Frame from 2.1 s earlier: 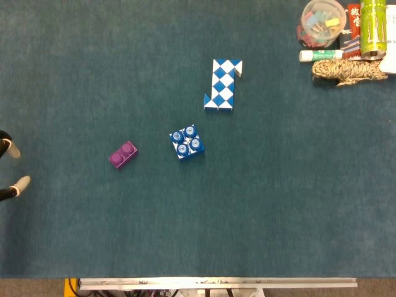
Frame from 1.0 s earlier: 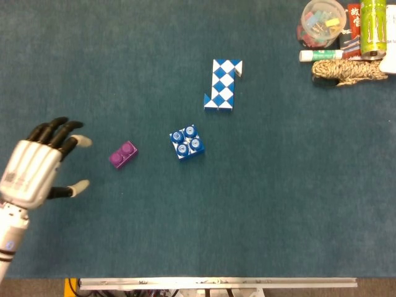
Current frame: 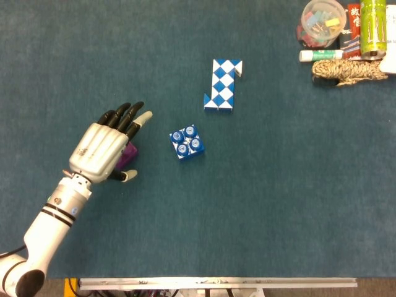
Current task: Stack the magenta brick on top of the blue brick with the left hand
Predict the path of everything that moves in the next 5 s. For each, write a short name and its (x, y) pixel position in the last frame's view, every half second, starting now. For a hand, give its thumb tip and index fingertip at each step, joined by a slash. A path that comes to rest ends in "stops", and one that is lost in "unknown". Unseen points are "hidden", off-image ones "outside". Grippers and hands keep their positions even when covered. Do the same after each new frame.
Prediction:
magenta brick: (123, 155) (123, 155) (123, 155) (123, 155) (119, 152) (117, 148) stops
left robot hand: (136, 172)/(152, 113) (138, 171)/(152, 114) (135, 170)/(149, 113) (127, 167)/(139, 111) (116, 163)/(126, 106) (110, 155)/(119, 98) (111, 161)/(118, 121) (111, 157)/(115, 129) (111, 155)/(112, 134) (111, 153)/(110, 137) (109, 152)/(108, 138)

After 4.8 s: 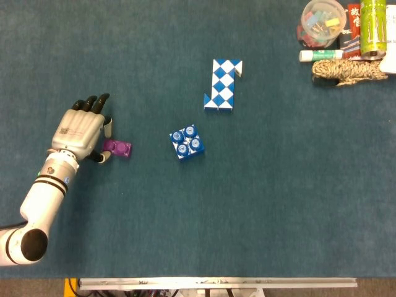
magenta brick: (117, 148) (117, 148) (118, 148) (119, 148) (119, 148) (120, 149) (119, 144) (126, 142) (138, 142) (156, 143) (176, 143)
left robot hand: (110, 152)/(108, 137) (109, 151)/(107, 139) (111, 152)/(111, 137) (113, 151)/(111, 138) (114, 152)/(112, 139) (114, 152)/(113, 139) (114, 147)/(112, 134) (120, 146)/(118, 132) (132, 146)/(130, 132) (149, 146)/(149, 132) (167, 145)/(170, 130)

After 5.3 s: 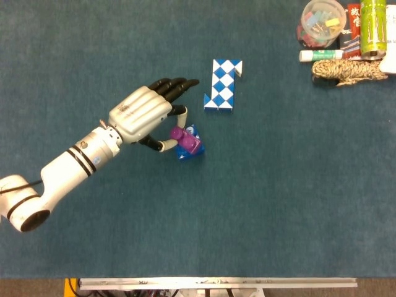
magenta brick: (186, 140) (179, 140) (178, 143) (176, 145) (177, 145) (178, 146) (180, 147) (181, 148) (179, 144) stops
left robot hand: (176, 142)/(181, 127) (171, 140)/(177, 127) (169, 144)/(176, 131) (168, 144)/(175, 132) (170, 145)/(177, 133) (170, 145)/(178, 134) (172, 147)/(180, 135) (175, 148)/(183, 137) (168, 140)/(200, 114) (134, 133)/(161, 101) (67, 138)/(76, 112)

